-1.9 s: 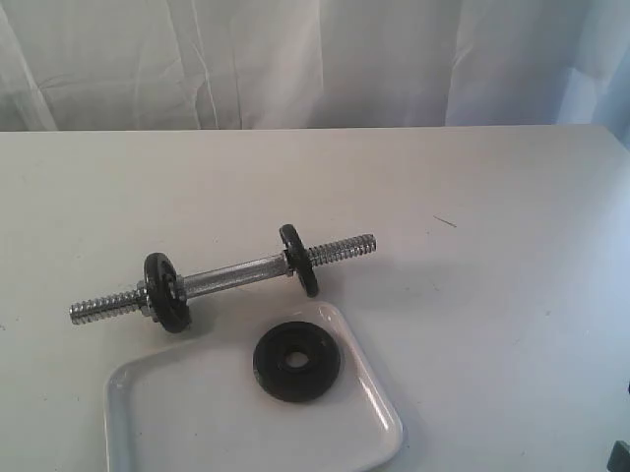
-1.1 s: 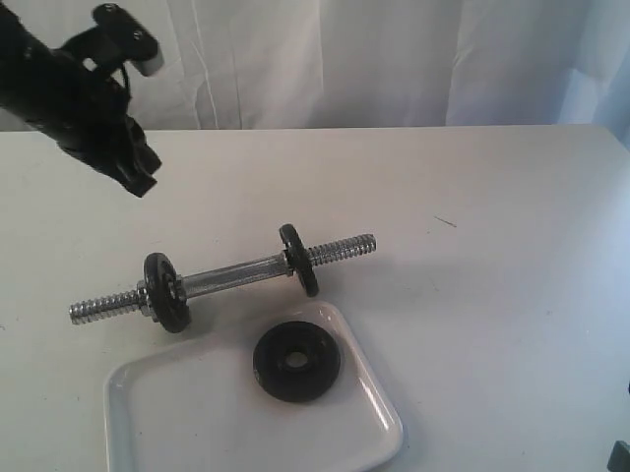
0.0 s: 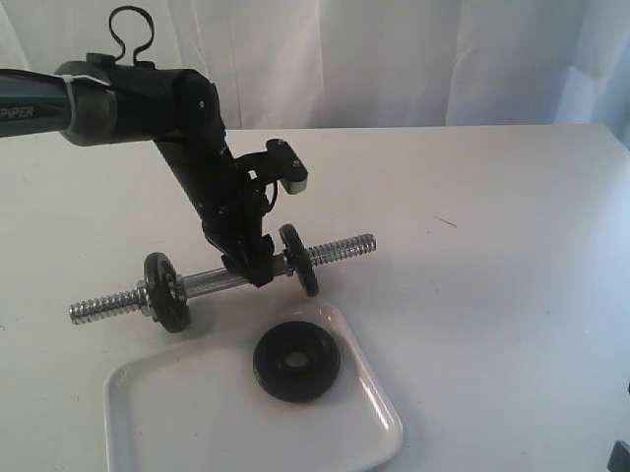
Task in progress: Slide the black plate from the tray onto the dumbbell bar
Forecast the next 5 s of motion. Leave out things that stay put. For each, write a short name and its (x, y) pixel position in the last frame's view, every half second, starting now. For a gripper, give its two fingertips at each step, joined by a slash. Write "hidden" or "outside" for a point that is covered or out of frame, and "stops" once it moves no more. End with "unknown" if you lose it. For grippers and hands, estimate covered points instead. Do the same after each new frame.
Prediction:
chrome dumbbell bar with black plates: (224, 279) (222, 274) (220, 269) (220, 265) (224, 262) (222, 264) (214, 268) (199, 265) (166, 285) (124, 325) (102, 345)
robot's left gripper: (252, 254)/(272, 285) (247, 275)/(266, 306) (238, 278)/(252, 304) (242, 276)/(253, 295) (246, 269)/(259, 287) (244, 270)/(256, 288) (238, 265)/(252, 284) (216, 258)/(231, 279) (171, 287)/(188, 310) (138, 308)/(156, 333) (114, 338)/(132, 366)

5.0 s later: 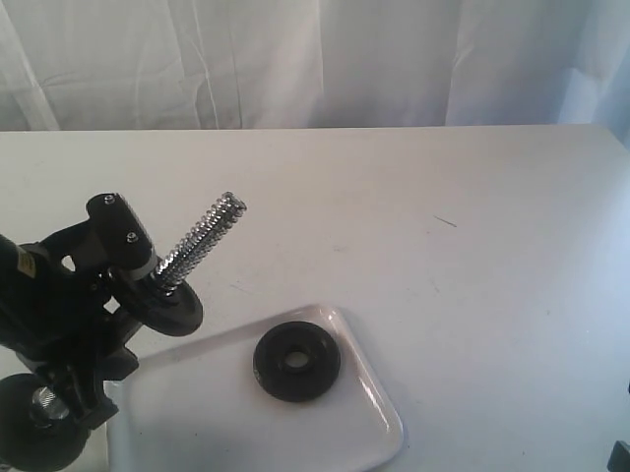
chrome dumbbell bar with black plates: (102, 345) (102, 345) (94, 348) (85, 337) (72, 323) stops
robot's left gripper: (114, 338)/(132, 366) (117, 332)/(136, 358) (93, 358)/(115, 382) (96, 336)/(119, 359) (66, 320)/(93, 338) stops
robot's right gripper: outside outside outside (628, 128)/(628, 128) (310, 217)/(354, 223) (221, 211)/(286, 200) (225, 271)/(291, 234) (228, 338)/(286, 288) (219, 329)/(290, 279) (249, 375)/(313, 321) (263, 388)/(323, 331)

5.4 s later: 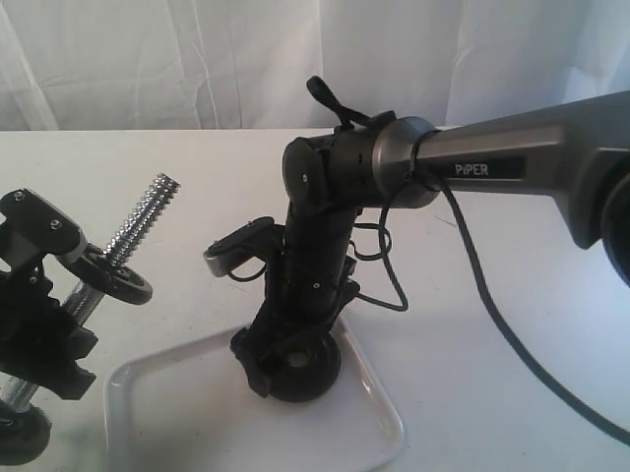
chrome dumbbell bar with black plates: (69, 322) (69, 322) (69, 322) (69, 322) (69, 322) (69, 322) (69, 323) (74, 329) (79, 336) stops
black weight plate: (296, 361) (298, 359) (298, 357) (300, 355) (301, 361) (301, 373) (285, 272) (264, 195) (256, 188) (239, 195) (224, 203)
robot's left gripper: (66, 321)/(93, 339) (66, 322)/(93, 339) (66, 322)/(93, 339) (66, 322)/(93, 339) (66, 322)/(93, 339) (66, 322)/(93, 339) (66, 322)/(92, 341) (67, 322)/(92, 342) (81, 327)/(104, 351) stops
robot's right gripper: (256, 396)/(317, 336) (260, 398)/(318, 333) (266, 399)/(323, 334) (268, 399)/(324, 335) (271, 396)/(322, 336) (260, 405)/(317, 352) (258, 275)/(315, 259) (219, 175)/(273, 188) (213, 167)/(267, 183) (198, 169)/(254, 185) (173, 183)/(232, 196)

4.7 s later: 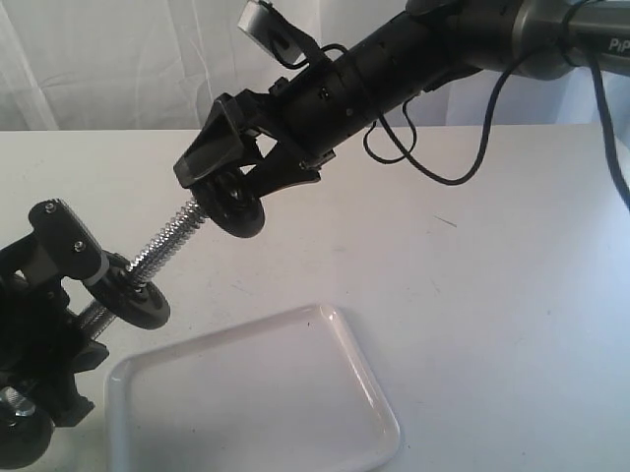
chrome dumbbell bar with black plates: (79, 336) (79, 336) (85, 347) (84, 354) (82, 360) (81, 360) (82, 356) (85, 349) (89, 341) (91, 336) (92, 333)
black weight plate: (227, 201) (222, 204) (221, 204) (222, 210) (222, 218) (223, 223) (225, 225) (222, 226) (217, 225) (204, 232) (202, 228)
robot's left gripper: (81, 328)/(103, 352) (81, 328)/(103, 352) (94, 337)/(114, 364) (86, 353)/(105, 382) (87, 352)/(105, 381) (91, 343)/(110, 372) (92, 342)/(110, 370) (83, 357)/(102, 386) (98, 327)/(118, 354) stops
robot's right gripper: (182, 178)/(240, 192) (173, 184)/(232, 196) (173, 184)/(231, 195) (182, 216)/(239, 226) (172, 202)/(229, 217) (169, 185)/(228, 198) (186, 224)/(240, 226) (173, 226)/(223, 236) (175, 196)/(223, 217) (160, 215)/(209, 227) (160, 216)/(209, 227)

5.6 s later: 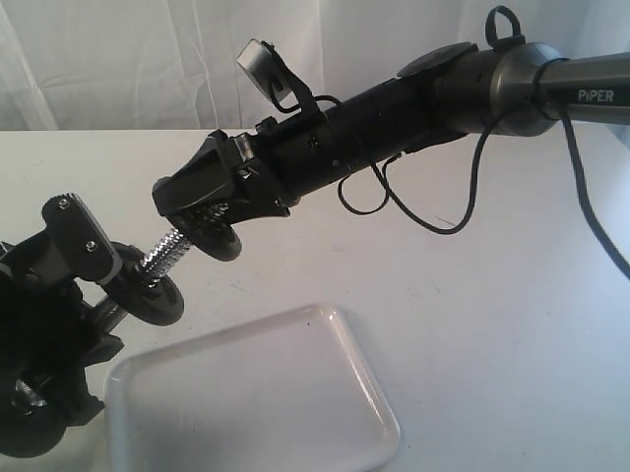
chrome dumbbell bar with black plates: (93, 328) (93, 331) (90, 356) (96, 347) (108, 315) (83, 381) (82, 373) (89, 341) (103, 305) (111, 285) (114, 270)
black weight plate: (199, 222) (196, 230) (166, 295) (159, 300) (168, 265) (147, 336) (147, 331) (153, 301) (165, 266) (175, 247) (182, 233)
robot's left gripper: (100, 321)/(120, 347) (100, 321)/(120, 348) (63, 399)/(79, 431) (95, 337)/(114, 365) (114, 292)/(135, 319) (94, 337)/(112, 366) (122, 309)/(137, 339) (84, 319)/(98, 347) (99, 300)/(113, 327) (134, 261)/(148, 284) (123, 256)/(142, 276)
robot's right gripper: (153, 202)/(202, 216) (149, 195)/(200, 212) (140, 181)/(193, 203) (189, 228)/(210, 229) (207, 182)/(223, 185) (199, 173)/(240, 179) (271, 213)/(272, 213) (294, 167)/(295, 167) (334, 88)/(335, 88) (385, 133)/(386, 133) (410, 199)/(410, 199)

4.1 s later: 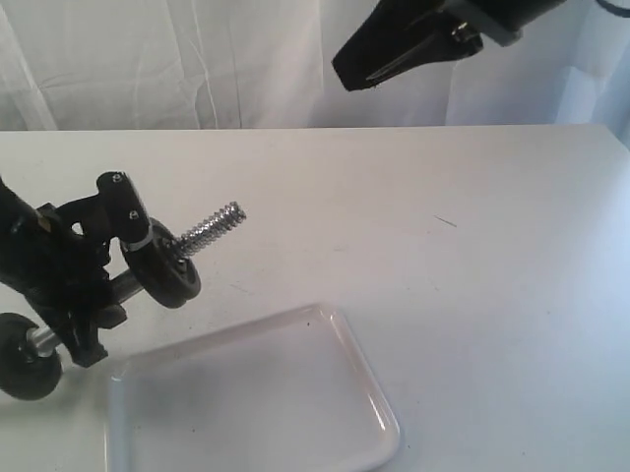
chrome dumbbell bar with black plates: (108, 298) (111, 283) (117, 268) (136, 252) (156, 235) (186, 232) (211, 244) (211, 258) (213, 269) (218, 274) (221, 274)
black weight plate: (169, 259) (176, 245) (184, 230) (200, 206) (215, 183) (247, 183) (279, 203) (284, 223) (291, 240) (297, 249) (300, 250)
robot's left gripper: (106, 293)/(119, 320) (131, 261)/(147, 283) (123, 256)/(142, 276) (128, 241)/(149, 260) (151, 209)/(174, 226) (198, 196)/(218, 213) (252, 224)/(267, 244) (253, 251)/(266, 271) (245, 256)/(258, 277) (253, 264)/(265, 286) (254, 265)/(266, 287)
robot's right gripper: (341, 77)/(341, 77) (391, 150)/(392, 150) (413, 200)/(413, 200) (422, 188)/(422, 188) stops

